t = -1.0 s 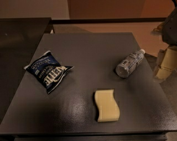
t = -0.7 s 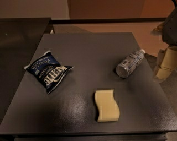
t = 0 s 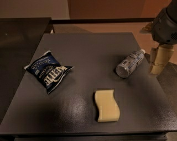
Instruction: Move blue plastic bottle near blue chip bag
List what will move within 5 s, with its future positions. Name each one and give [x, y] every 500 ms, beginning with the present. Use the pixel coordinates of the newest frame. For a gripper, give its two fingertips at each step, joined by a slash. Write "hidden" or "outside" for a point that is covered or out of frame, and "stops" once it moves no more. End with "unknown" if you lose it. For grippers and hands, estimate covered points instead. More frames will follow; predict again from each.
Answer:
clear plastic bottle with blue label: [130, 64] [130, 64] [130, 64] [130, 64] [130, 64] [128, 61] [125, 59] [114, 58] [100, 59] [92, 60] [85, 63]
robot gripper: [140, 31]/[152, 76] [129, 33]/[150, 72] [122, 36]/[148, 70] [118, 42]/[145, 70] [117, 50]/[140, 72] [121, 54]/[134, 68] [119, 55]/[131, 66] [108, 54]/[120, 65] [95, 54]/[107, 66] [86, 55]/[99, 67] [80, 58]/[93, 69]

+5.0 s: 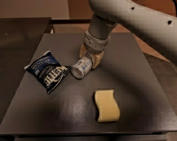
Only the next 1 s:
clear plastic bottle with blue label: [85, 63] [82, 65] [82, 66]
robot gripper: [80, 58]/[93, 69] [74, 56]/[93, 71] [68, 49]/[102, 75]

